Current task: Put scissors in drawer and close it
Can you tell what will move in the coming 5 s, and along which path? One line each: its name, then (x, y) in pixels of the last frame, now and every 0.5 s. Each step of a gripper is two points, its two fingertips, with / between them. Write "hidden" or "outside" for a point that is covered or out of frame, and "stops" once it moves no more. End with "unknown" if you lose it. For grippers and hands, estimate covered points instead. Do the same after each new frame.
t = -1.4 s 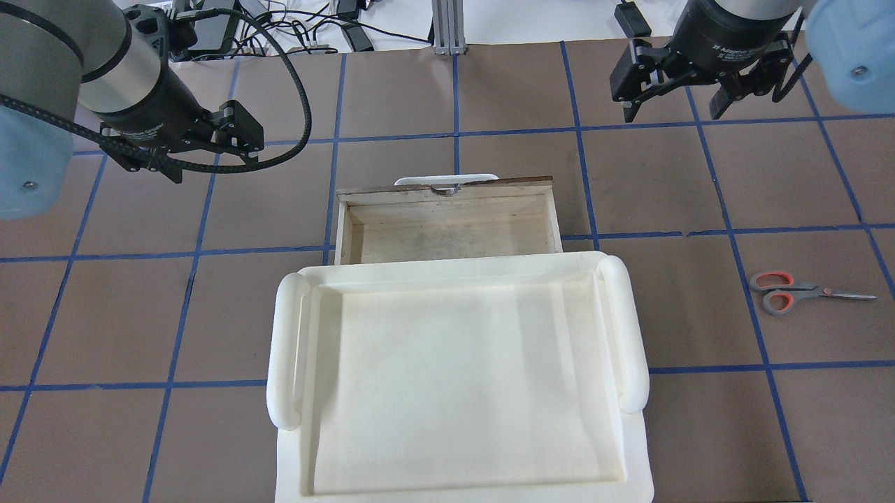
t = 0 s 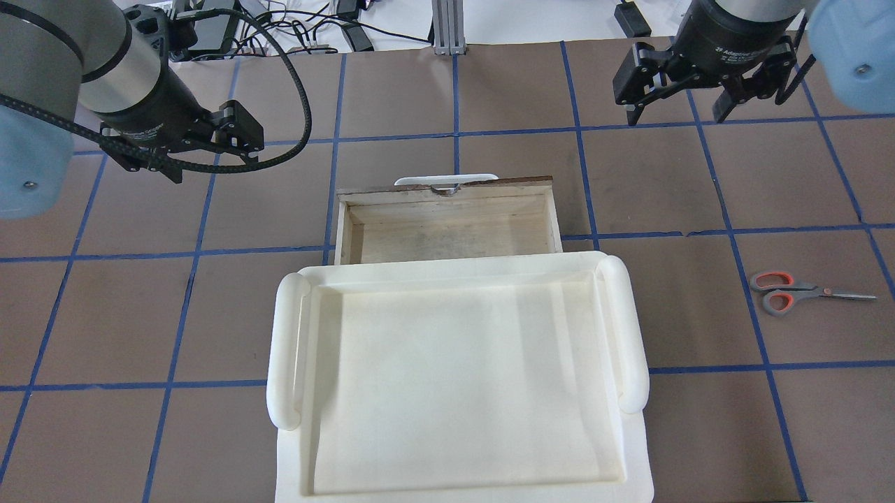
robot's right gripper: (636, 121)/(718, 116) (680, 161)/(754, 145) (795, 216)/(845, 186) (875, 283)/outside (886, 326)/(891, 276) (871, 324)/(868, 273) (858, 329)/(850, 277) (850, 321)/(841, 272) (843, 317)/(833, 271) (840, 313)/(830, 270) (840, 309)/(831, 275)

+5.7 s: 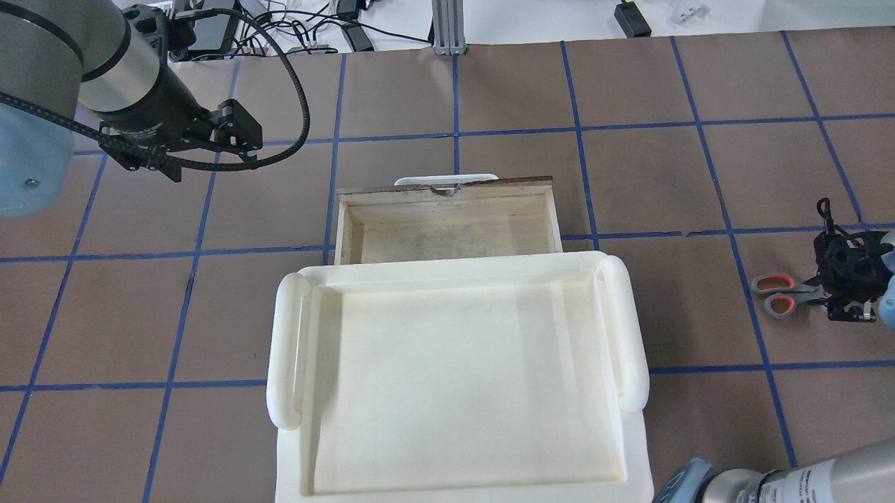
orange and grey scissors: (808, 293) (818, 280) (811, 245) (790, 205) (730, 183) (652, 187) (573, 202) (506, 218) (462, 232) (442, 242) (442, 244)
robot's right gripper: (838, 301)/(833, 282) (848, 284)/(844, 267) (856, 246)/(851, 229) (828, 201)/(822, 184) (756, 191)/(752, 174) (659, 185)/(658, 167) (579, 212)/(578, 194) (520, 231)/(520, 214) (471, 251)/(471, 234) (456, 263)/(457, 245) (457, 264)/(459, 246)

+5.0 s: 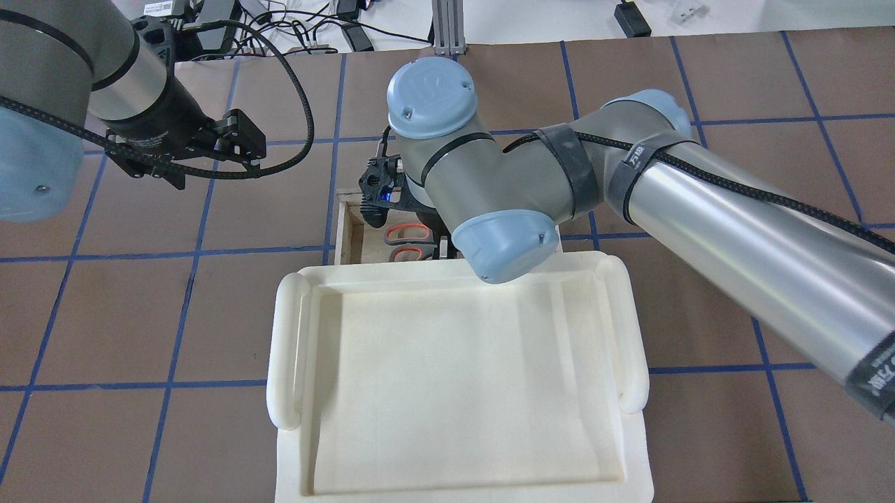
robot's left gripper: (185, 183)/(255, 172) (185, 179)/(255, 168) (186, 161)/(255, 150) (199, 129)/(267, 119) (261, 103)/(324, 99) (309, 88)/(366, 85) (357, 113)/(409, 112) (372, 143)/(422, 144) (384, 150)/(433, 150) (393, 163)/(442, 162) (391, 173)/(442, 173)
robot's right gripper: (457, 264)/(459, 246) (455, 277)/(461, 227) (455, 263)/(466, 207) (495, 219)/(520, 162) (573, 170)/(615, 116) (600, 156)/(665, 117) (598, 172)/(678, 160) (595, 171)/(676, 163) (610, 165)/(692, 157) (630, 146)/(713, 139) (619, 117)/(700, 111)

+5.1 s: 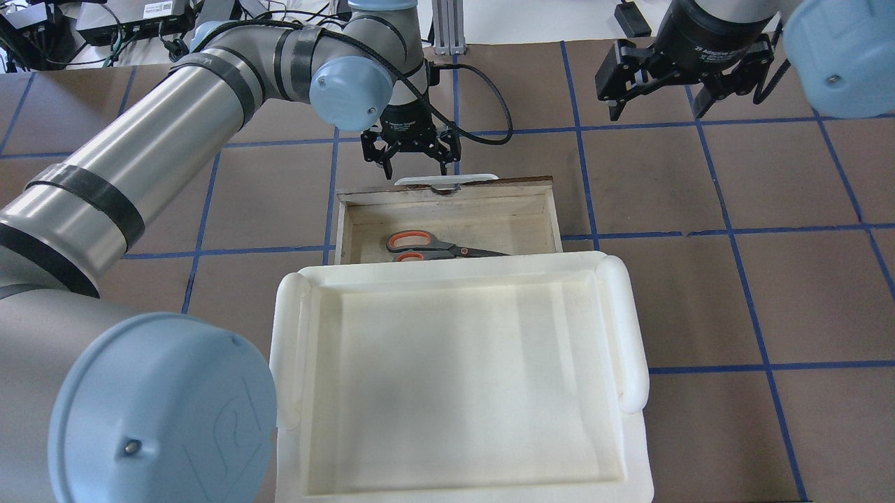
wooden drawer with white handle: (447, 233) (447, 233) (447, 238) (447, 240) (447, 243) (447, 245) (446, 247) (446, 247) (447, 251) (445, 264) (445, 281)
robot's left gripper: (391, 175)/(441, 174) (389, 180)/(440, 180) (387, 180)/(439, 180) (385, 182)/(438, 182) (382, 188)/(435, 188) (375, 174)/(429, 173) (380, 172)/(433, 172) (385, 185)/(437, 187) (384, 187)/(437, 188) (380, 201)/(435, 202) (374, 215)/(429, 216)
robot's right gripper: (618, 116)/(698, 111) (618, 110)/(697, 105) (617, 104)/(696, 99) (620, 119)/(701, 113) (622, 136)/(703, 129) stops

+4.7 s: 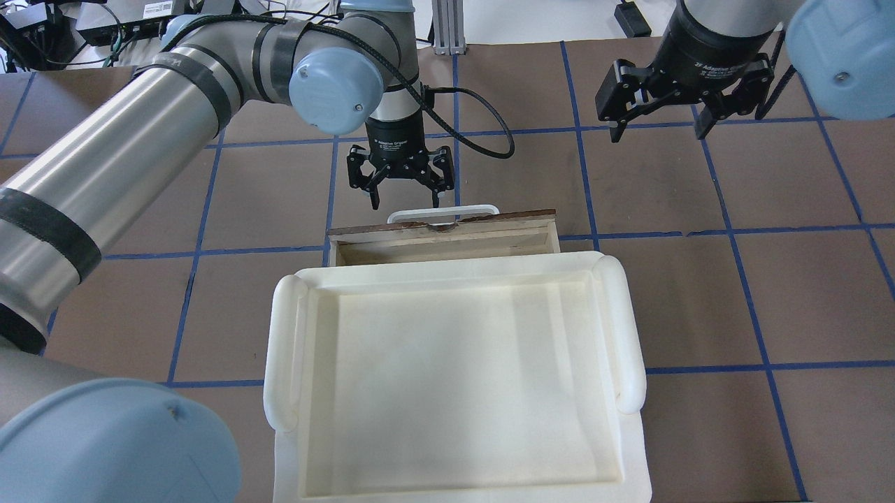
wooden drawer with white handle: (445, 270) (445, 288) (447, 305) (449, 319) hidden hidden hidden hidden hidden hidden hidden
robot's left gripper: (378, 206)/(432, 207) (371, 222)/(427, 224) (366, 243)/(423, 245) (361, 256)/(420, 258) (357, 264)/(417, 266) (355, 269)/(415, 271) (353, 275)/(414, 278) (344, 258)/(407, 262) (292, 193)/(359, 195) (235, 152)/(308, 148) (215, 168)/(292, 163)

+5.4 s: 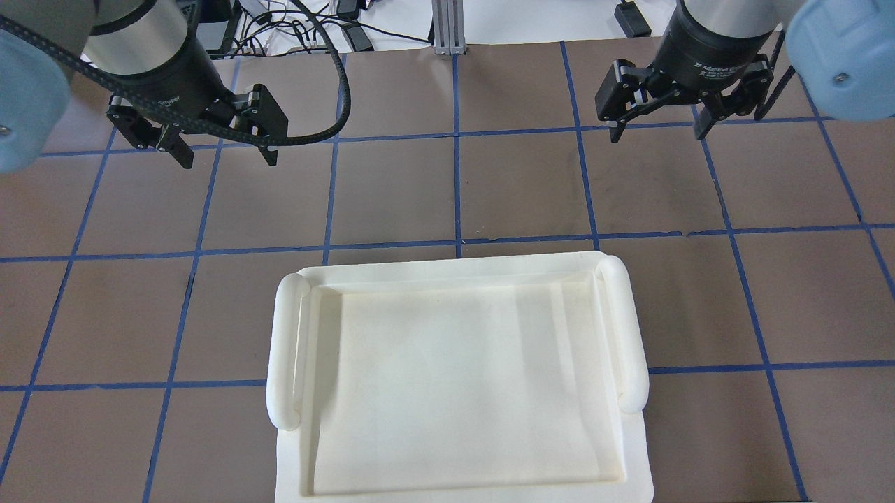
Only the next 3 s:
robot's left gripper: (195, 162)/(272, 159) (193, 160)/(269, 152) (192, 164)/(268, 155) (177, 165)/(255, 159) (178, 166)/(256, 161) (181, 172)/(259, 167) (182, 176)/(260, 171)

